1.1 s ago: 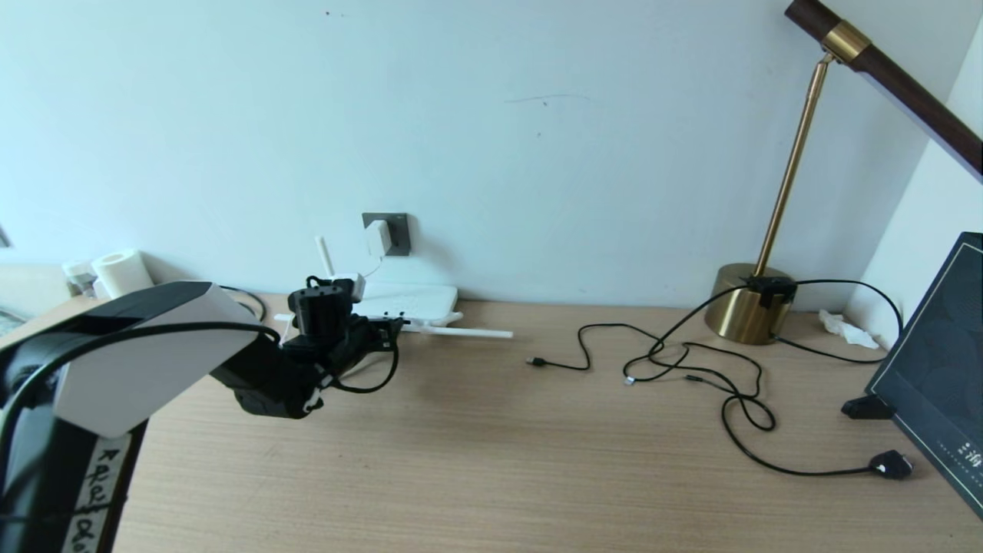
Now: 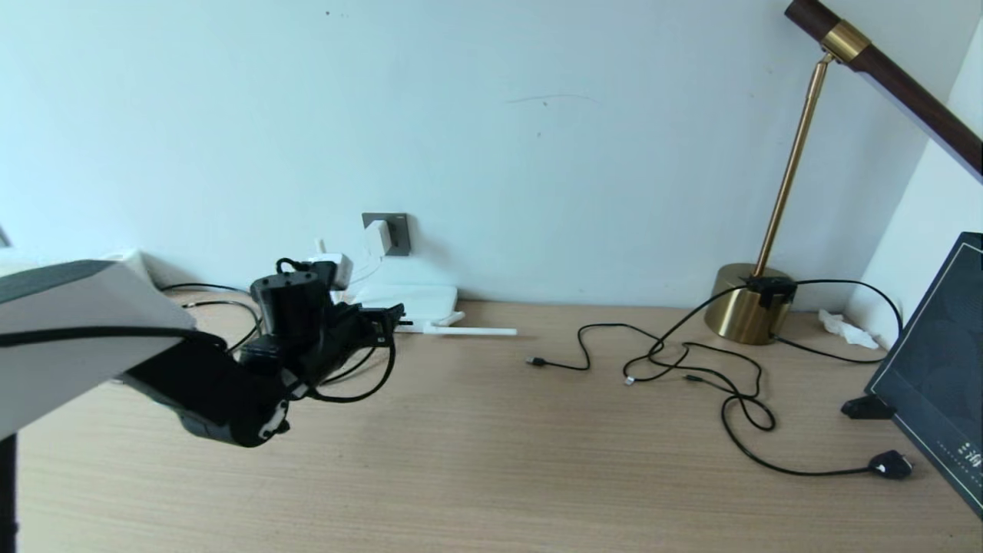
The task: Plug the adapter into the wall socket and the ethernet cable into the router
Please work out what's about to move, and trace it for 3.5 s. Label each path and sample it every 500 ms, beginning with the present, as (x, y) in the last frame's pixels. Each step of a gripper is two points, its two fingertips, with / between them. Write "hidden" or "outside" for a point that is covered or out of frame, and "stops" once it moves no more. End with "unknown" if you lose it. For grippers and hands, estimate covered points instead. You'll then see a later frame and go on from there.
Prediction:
robot's left gripper: (355, 305)/(397, 307) (296, 214)/(299, 214) outside outside outside outside stops

